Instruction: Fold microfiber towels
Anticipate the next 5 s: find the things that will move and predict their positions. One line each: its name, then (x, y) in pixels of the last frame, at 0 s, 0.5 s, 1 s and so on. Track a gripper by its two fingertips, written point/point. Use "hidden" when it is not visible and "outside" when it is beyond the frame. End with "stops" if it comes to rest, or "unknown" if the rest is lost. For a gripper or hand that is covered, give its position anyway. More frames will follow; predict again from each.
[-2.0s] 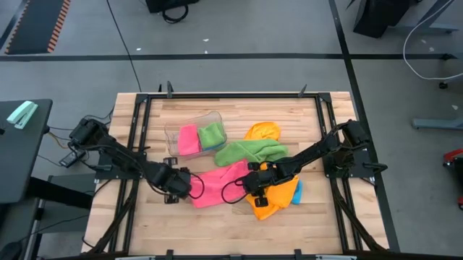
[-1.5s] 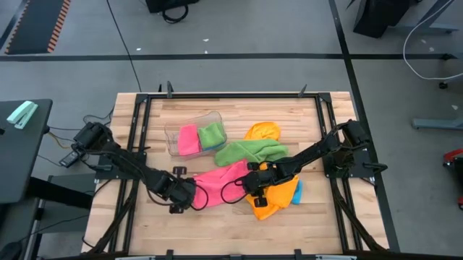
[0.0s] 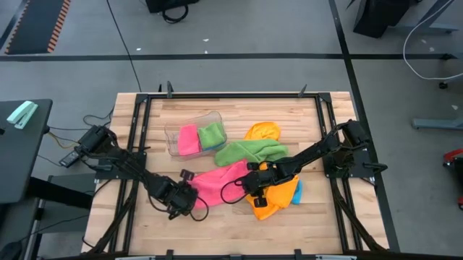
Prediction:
pink microfiber towel: (218, 185) (219, 185) (219, 185) (218, 185) (216, 185) (213, 186) (211, 186) stops
robot's left gripper: (191, 190)/(190, 192) (194, 185)/(192, 190) (192, 189)/(191, 190) (182, 188)/(182, 188) (180, 190)/(180, 191) (181, 192)/(179, 197) (183, 207)/(182, 213) (185, 219)/(185, 223) (189, 216)/(189, 220) (193, 217)/(193, 221) (188, 211)/(187, 216)
robot's right gripper: (245, 193)/(244, 187) (245, 193)/(244, 187) (244, 193)/(243, 187) (245, 193)/(244, 188) (244, 192)/(244, 186) (241, 188)/(240, 183) (233, 190)/(232, 185) stops

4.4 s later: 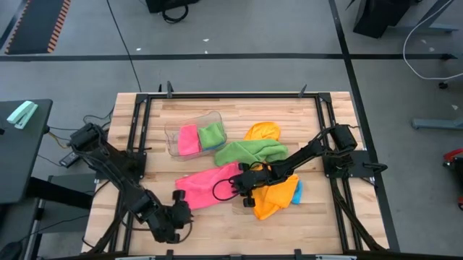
robot's left gripper: (193, 217)/(193, 221) (189, 213)/(187, 218) (188, 207)/(186, 212) (187, 207)/(184, 212) (185, 210)/(184, 212) (184, 214)/(184, 214) (179, 209)/(178, 210) (185, 211)/(182, 217) (180, 218)/(180, 221) (181, 209)/(186, 216) (182, 202)/(185, 205)

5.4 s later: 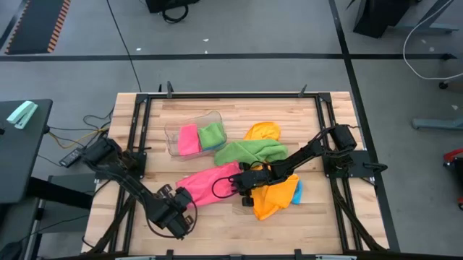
robot's left gripper: (183, 204)/(183, 205) (185, 220)/(185, 220) (177, 226)/(176, 231) (174, 205)/(173, 210) (178, 200)/(178, 205) (179, 199)/(179, 204) (180, 202)/(180, 204) (176, 200)/(176, 201) (175, 195)/(175, 196) (179, 186)/(179, 187) (173, 185)/(173, 185)

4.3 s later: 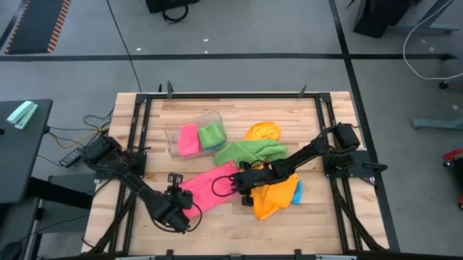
robot's left gripper: (179, 190)/(179, 191) (176, 186)/(176, 186) (175, 185)/(175, 186) (175, 184)/(175, 185) (175, 181)/(175, 187) (171, 181)/(170, 188) (187, 191)/(187, 197) (190, 194)/(190, 199) stops
robot's right gripper: (232, 190)/(231, 185) (232, 191)/(232, 186) (232, 190)/(232, 185) (233, 191)/(232, 186) (233, 191)/(232, 186) (232, 190)/(232, 186) (232, 184)/(232, 180) (230, 170)/(231, 163) stops

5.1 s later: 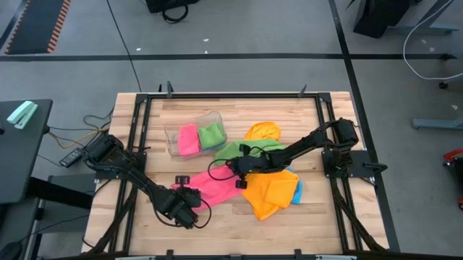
robot's left gripper: (191, 194)/(191, 199) (191, 195)/(191, 199) (190, 196)/(190, 200) (186, 200)/(186, 203) (184, 210)/(184, 212) (178, 203)/(177, 208) (178, 198)/(174, 206) (179, 198)/(174, 204) (180, 199)/(174, 205) (178, 199)/(174, 203) (177, 202)/(176, 202)
robot's right gripper: (229, 167)/(229, 166) (230, 167)/(230, 167) (232, 162)/(232, 162) (233, 165)/(233, 164) (233, 165)/(234, 160) (232, 168)/(232, 162) (230, 180)/(230, 173) (231, 184)/(231, 178) (231, 187)/(231, 180) stops

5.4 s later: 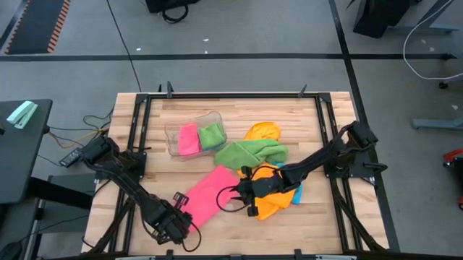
pink microfiber towel: (206, 199) (206, 201) (206, 203) (202, 206) (195, 209) (194, 209) (193, 210) (195, 210) (197, 210) (201, 206) (204, 204)
robot's left gripper: (177, 219)/(177, 219) (178, 225)/(178, 225) (179, 226)/(179, 226) (174, 230)/(174, 230) (163, 231)/(162, 233) (167, 226)/(163, 233) (163, 231)/(163, 231) (166, 234)/(165, 234) (173, 232)/(172, 233) (180, 225)/(180, 225) (189, 214)/(189, 214)
robot's right gripper: (231, 198)/(230, 191) (224, 209)/(223, 202) (210, 222)/(210, 215) (214, 232)/(213, 224) (216, 235)/(215, 227) (215, 234)/(215, 226) (215, 234)/(215, 226) (214, 235)/(214, 227) (213, 239)/(213, 229) (214, 240)/(214, 231) (218, 238)/(218, 229)

